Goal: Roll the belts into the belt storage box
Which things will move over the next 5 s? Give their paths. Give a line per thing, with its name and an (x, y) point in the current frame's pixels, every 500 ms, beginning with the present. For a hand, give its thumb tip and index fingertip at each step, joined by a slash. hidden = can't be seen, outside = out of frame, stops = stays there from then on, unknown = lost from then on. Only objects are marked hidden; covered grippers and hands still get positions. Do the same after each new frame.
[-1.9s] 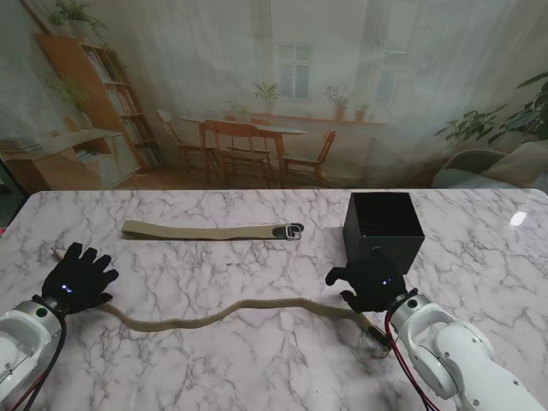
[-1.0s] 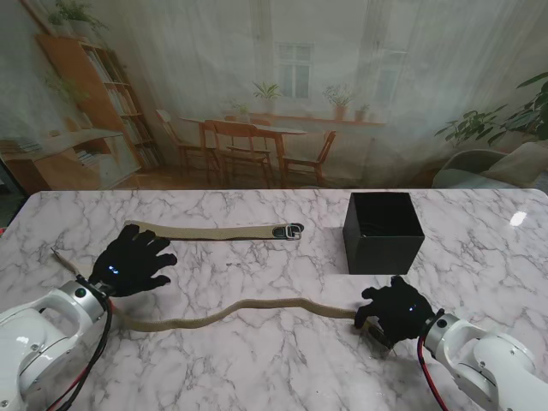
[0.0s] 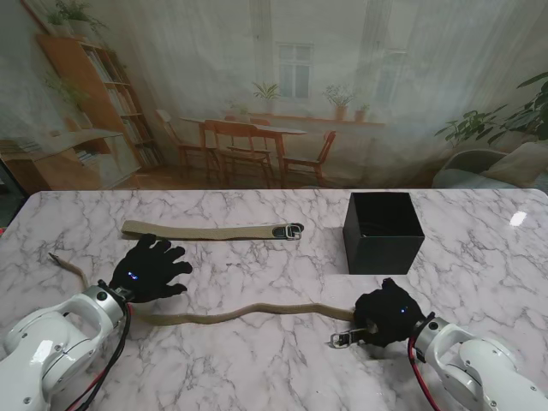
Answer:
khaki canvas belt: (219, 313) (219, 313) (219, 313) (221, 311) (232, 304) (234, 303) (235, 301) (238, 303) (244, 308) (245, 307) (254, 303)
right robot hand: (360, 335)/(356, 322) (352, 328)/(341, 313) (345, 321)/(326, 305) (341, 313)/(326, 307) (346, 335)/(343, 314) (352, 332)/(342, 319) (355, 330)/(342, 323) (351, 329)/(339, 321) (344, 325)/(331, 312) (340, 321)/(330, 322) (341, 342)/(334, 326)

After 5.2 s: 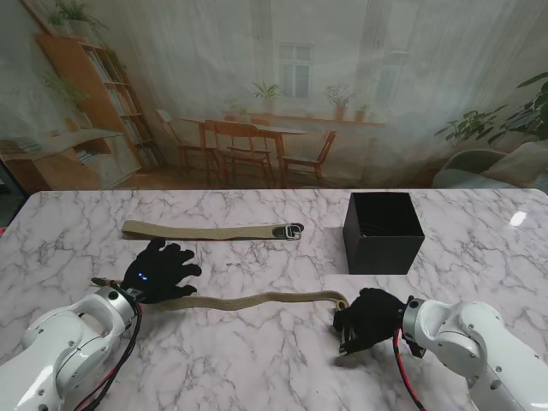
khaki canvas belt: (257, 301) (259, 297) (259, 297) (257, 297) (259, 302) (266, 306) (270, 304) (273, 302) (276, 301) stops
right robot hand: (342, 350)/(336, 327) (358, 324)/(340, 314) (359, 331)/(340, 324) (354, 333)/(338, 328) (349, 330)/(336, 322) (342, 325)/(329, 311) (339, 321)/(316, 304) (338, 321)/(327, 319) (345, 326)/(331, 319) (348, 324)/(332, 320) (350, 322)/(332, 320)

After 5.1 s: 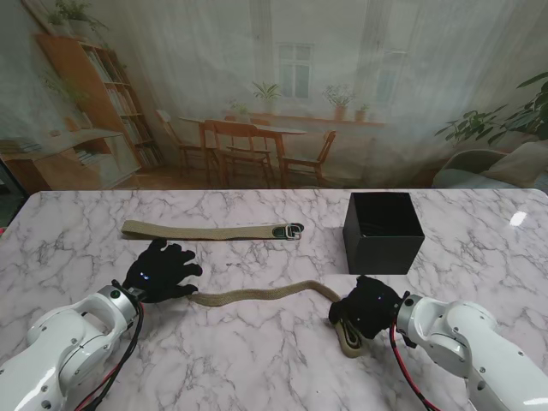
khaki canvas belt: (280, 302) (281, 306) (282, 311) (283, 309) (282, 306) (283, 302) (283, 301) (284, 300) (287, 299) stops
right robot hand: (351, 322)/(332, 320) (346, 327)/(329, 319) (342, 331)/(326, 319) (337, 324)/(313, 306) (332, 318)/(310, 307) (331, 313)/(308, 298) (330, 311)/(306, 300) (329, 313)/(311, 309) (328, 328)/(318, 317) (333, 333)/(322, 318) (341, 326)/(324, 320)

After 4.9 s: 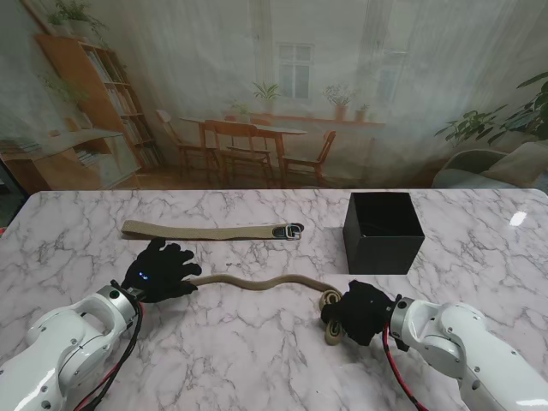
khaki canvas belt: (291, 299) (291, 297) (289, 296) (289, 298) (294, 300) (298, 303) (302, 305) (307, 306) (311, 311) (313, 318) (318, 312)
right robot hand: (341, 324)/(325, 319) (340, 331)/(323, 321) (339, 332)/(320, 324) (337, 336)/(321, 328) (338, 339)/(324, 328) (338, 341)/(326, 328) (337, 339)/(328, 323) (335, 333)/(330, 315) (331, 330)/(328, 311) (327, 329)/(323, 307) (326, 319)/(303, 297)

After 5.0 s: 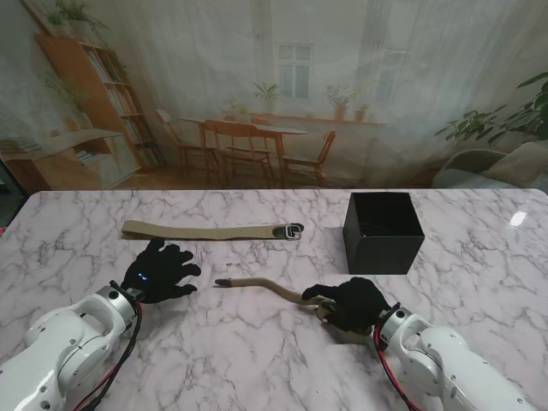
khaki canvas belt: (318, 312) (319, 311) (317, 314) (314, 314) (314, 316) (314, 318) (315, 322) (316, 327) (317, 321) (326, 312) (329, 310)
right robot hand: (326, 319)/(303, 297) (325, 322)/(319, 318) (326, 335)/(319, 323) (339, 326)/(319, 321) (342, 329)/(319, 321) (344, 332)/(320, 322) (343, 339)/(322, 322) (335, 345)/(325, 320) (330, 335)/(317, 312) (325, 322)/(305, 299) (324, 321)/(304, 303)

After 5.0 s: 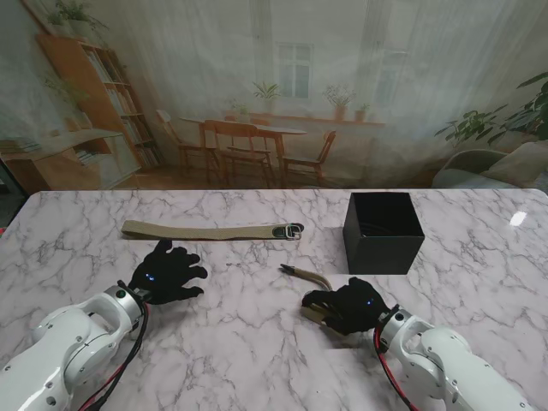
khaki canvas belt: (329, 310) (324, 313) (320, 318) (309, 323) (302, 326) (301, 326) (300, 325) (298, 324) (297, 322) (295, 321) (292, 323)
left robot hand: (202, 291)/(206, 274) (227, 292)/(238, 267) (247, 290)/(262, 262) (261, 291)/(279, 262) (271, 288)/(290, 263) (274, 285)/(289, 265) (272, 282)/(281, 268) (268, 283)/(272, 272) (260, 287)/(263, 278) (252, 293)/(256, 284) (250, 301)/(253, 292)
right robot hand: (324, 321)/(304, 303) (320, 326)/(299, 312) (317, 329)/(297, 317) (311, 332)/(291, 321) (308, 334)/(286, 323) (309, 333)/(289, 317) (310, 329)/(292, 306) (310, 332)/(297, 299) (308, 346)/(305, 298) (305, 356)/(311, 298) (302, 350)/(310, 300)

